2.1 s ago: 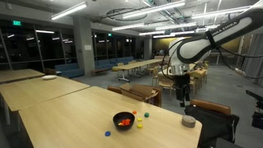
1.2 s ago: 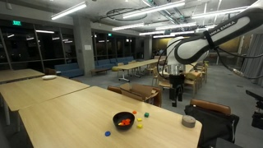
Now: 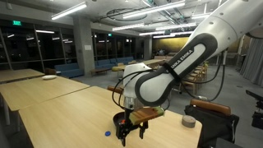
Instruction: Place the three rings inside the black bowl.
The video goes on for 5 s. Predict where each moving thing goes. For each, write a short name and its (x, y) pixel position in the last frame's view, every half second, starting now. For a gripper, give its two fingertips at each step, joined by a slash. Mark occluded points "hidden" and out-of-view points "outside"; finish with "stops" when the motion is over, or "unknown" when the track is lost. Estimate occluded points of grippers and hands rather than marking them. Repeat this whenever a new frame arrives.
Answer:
red-orange ring: hidden hidden hidden hidden hidden hidden hidden hidden hidden (99, 142) (106, 120)
gripper: (141, 137)/(125, 144) (120, 146)/outside outside outside outside (107, 146)/outside outside outside outside (102, 142)/(96, 144) (108, 118)/(103, 119)

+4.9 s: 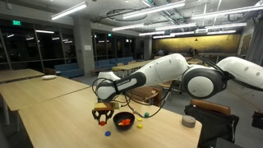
red-orange ring: (102, 123) (116, 111) (119, 114) (121, 118) (123, 121) stops
gripper: (106, 123)/(100, 124) (118, 110)/(113, 111) (125, 114)/(120, 115) (128, 119)/(122, 120) (127, 116)/(116, 118) (119, 117)/(106, 119) (117, 126)/(104, 129) (116, 130)/(103, 134) (115, 133)/(102, 136) (115, 135)/(102, 137) (115, 134)/(103, 135)

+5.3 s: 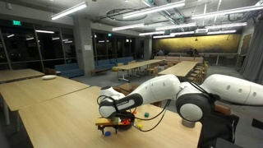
blue ring: (108, 134) (108, 133) (109, 133) (108, 129) (105, 121) (111, 114) (116, 110) (119, 111) (122, 112) (126, 116) (130, 122)
gripper: (116, 133)/(104, 133) (117, 133)/(105, 134) (113, 133)/(107, 133) (112, 132)/(106, 132) (109, 121)/(103, 121) (113, 113)/(108, 113) (119, 110)/(114, 110) (122, 112)/(117, 112) (124, 112)/(119, 112) (130, 116)/(125, 116) (135, 122)/(127, 123)

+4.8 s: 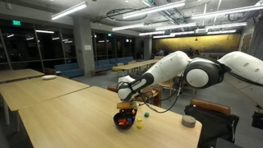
gripper: (133, 121)/(128, 121) (136, 122)/(125, 123) (133, 113)/(122, 114) (137, 108)/(127, 108) (142, 110)/(132, 110) (142, 111)/(132, 111) (140, 113)/(131, 112) (140, 113)/(131, 112) (141, 113)/(132, 112) (140, 114)/(134, 113) (138, 113)/(134, 113)

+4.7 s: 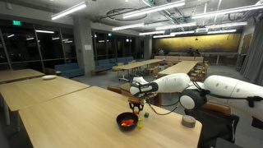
orange ring: (136, 112) (133, 113) (128, 111) (124, 107) (123, 107) (123, 108) (123, 109) (126, 112) (127, 119) (127, 123) (127, 123)
gripper: (139, 114)/(134, 113) (137, 114)/(133, 113) (130, 112)/(126, 111) (127, 108)/(123, 108) (123, 105)/(119, 105) (124, 106)/(119, 106) (126, 109)/(121, 110) (129, 112)/(124, 113) (132, 115)/(126, 116) (134, 112)/(123, 115) (134, 99)/(124, 102)

